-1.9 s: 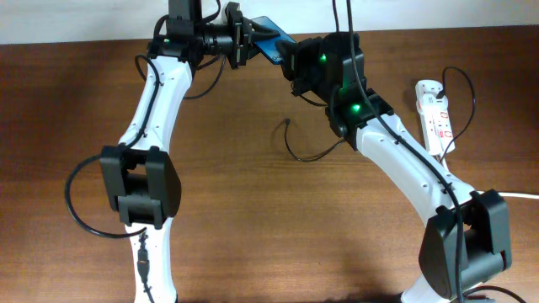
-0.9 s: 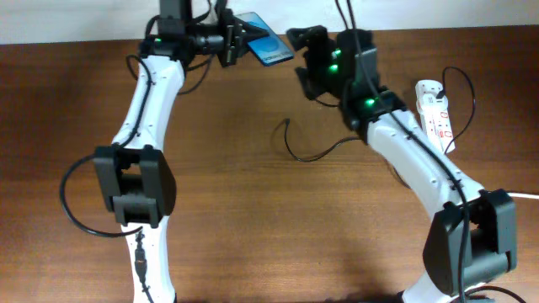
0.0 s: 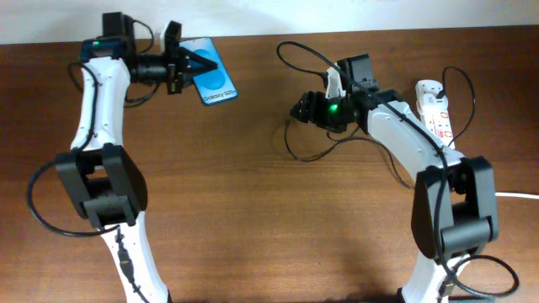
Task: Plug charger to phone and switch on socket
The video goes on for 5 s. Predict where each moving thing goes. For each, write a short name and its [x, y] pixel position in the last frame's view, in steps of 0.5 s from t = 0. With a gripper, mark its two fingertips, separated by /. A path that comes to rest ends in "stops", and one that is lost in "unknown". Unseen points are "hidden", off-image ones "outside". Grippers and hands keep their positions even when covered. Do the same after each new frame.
blue-screen Galaxy smartphone: [209, 71] [205, 90] [204, 92] [204, 94] [207, 93] [222, 77] [235, 65] [262, 55] [263, 49] [268, 41] [271, 42]
black charger cable: [387, 149] [387, 149] [387, 149] [387, 149] [386, 149] [379, 147] [368, 148] [369, 146] [373, 143] stops
robot's left gripper: [216, 68]/[216, 67] [211, 88]/[211, 87] [210, 90]/[211, 89] [210, 93]/[211, 92] [211, 94]/[211, 93] [233, 74]/[233, 73] [240, 58]/[240, 57] [269, 52]/[269, 52] [271, 39]/[271, 38] [279, 38]/[279, 37] [281, 38]/[281, 37]
robot's right gripper: [292, 112]/[312, 120] [286, 120]/[298, 128] [280, 125]/[289, 131] [281, 125]/[286, 128] [283, 134]/[284, 134] [283, 128]/[283, 128] [260, 133]/[260, 133] [267, 124]/[268, 124] [281, 104]/[281, 104] [279, 100]/[279, 100] [293, 91]/[293, 91]

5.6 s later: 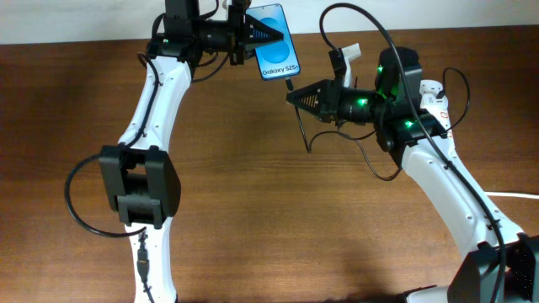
blue-screen Galaxy smartphone: [274, 42] [275, 42] [277, 42] [278, 42] [278, 42] [280, 42] [282, 43] [291, 49] [289, 56] [280, 91] [271, 115]
black charger cable: [376, 139] [376, 139] [376, 139] [376, 139] [376, 139] [376, 139] [376, 139] [376, 141] [374, 144] [371, 154] [370, 157]
robot's left gripper: [281, 37]/[281, 37] [283, 37]/[283, 36] [284, 38]/[284, 37] [286, 38]/[286, 37] [286, 37]/[286, 37] [287, 37]/[287, 37] [291, 39]/[291, 38] [294, 40]/[295, 39] [296, 48]/[296, 48] [290, 87]/[290, 86] [274, 116]/[275, 115]
robot's right gripper: [289, 97]/[289, 98] [287, 99]/[287, 99] [287, 98]/[287, 98] [287, 97]/[288, 98] [289, 97]/[289, 97] [292, 94]/[292, 94] [292, 95]/[292, 95] [293, 93]/[296, 96] [311, 88]/[316, 96] [323, 108]/[331, 118] [325, 116]/[336, 125]

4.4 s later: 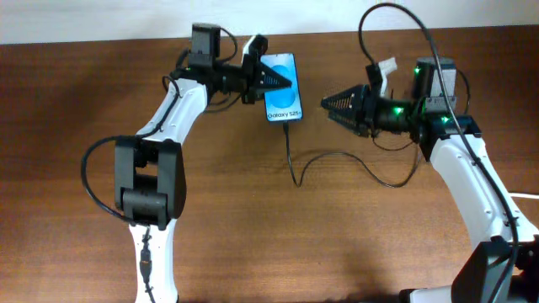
blue-screen Galaxy smartphone: [281, 88] [273, 114] [260, 124] [255, 130] [254, 133] [252, 135] [258, 134] stops
robot's left gripper: [290, 84]/[290, 83] [277, 112]/[278, 111] [261, 127]/[262, 127] [260, 131]/[261, 130] [256, 132]/[261, 131] [250, 134]/[258, 132] [246, 136]/[257, 133] [238, 138]/[253, 135] [202, 79]/[221, 75] [177, 89]/[218, 80] [177, 89]/[218, 80]
robot's right gripper: [323, 104]/[330, 114] [325, 116]/[336, 125] [326, 119]/[337, 128] [326, 120]/[338, 129] [326, 121]/[338, 130] [326, 122]/[338, 131] [326, 124]/[338, 133] [326, 125]/[338, 133] [347, 113]/[369, 118] [449, 92]/[485, 105] outside

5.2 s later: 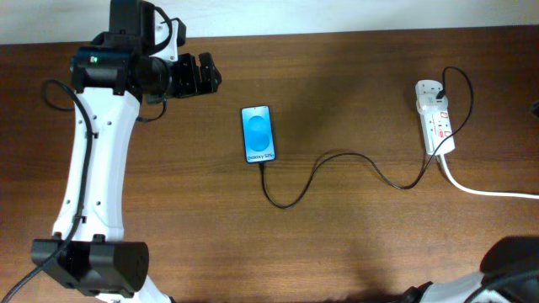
robot's right gripper: [533, 109]/outside [510, 103]/[533, 128] [476, 100]/[501, 121] [468, 108]/[491, 129] [457, 105]/[484, 121] [450, 109]/[479, 124] [448, 115]/[478, 129] [447, 114]/[477, 129] [445, 112]/[474, 126] stops

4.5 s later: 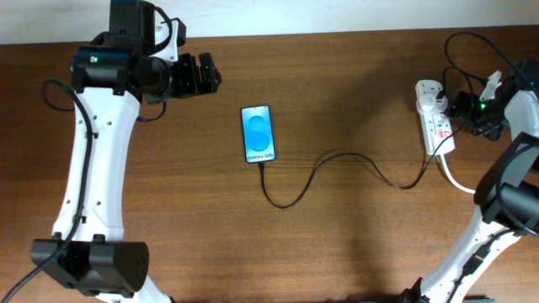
robot's right gripper: [444, 114]/[472, 129] [443, 114]/[472, 129] [441, 116]/[471, 131] [445, 113]/[471, 133] [443, 115]/[468, 136] [445, 113]/[470, 135] [446, 115]/[472, 137] [444, 113]/[471, 133] [442, 116]/[469, 136] [476, 108]/[505, 133] [518, 80]/outside

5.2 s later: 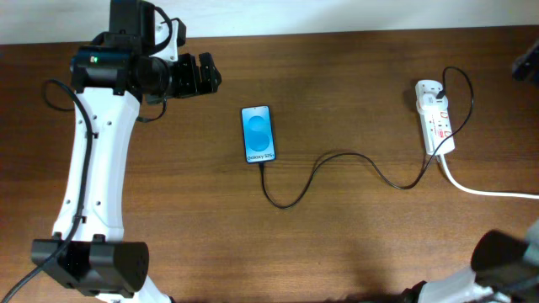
robot's left gripper: [177, 89]/[218, 80] [177, 89]/[218, 80] [177, 89]/[218, 80] [177, 90]/[218, 80] [177, 90]/[218, 80] [177, 90]/[218, 80] [177, 90]/[218, 80] [177, 90]/[218, 80] [165, 90]/[208, 80] [136, 100]/[186, 106] [145, 152]/[193, 165]
robot's right gripper: [513, 64]/outside [429, 110]/[481, 117] [423, 110]/[475, 117] [393, 103]/[447, 90] [392, 171]/[446, 159] [373, 182]/[421, 170] [367, 189]/[411, 176] stops

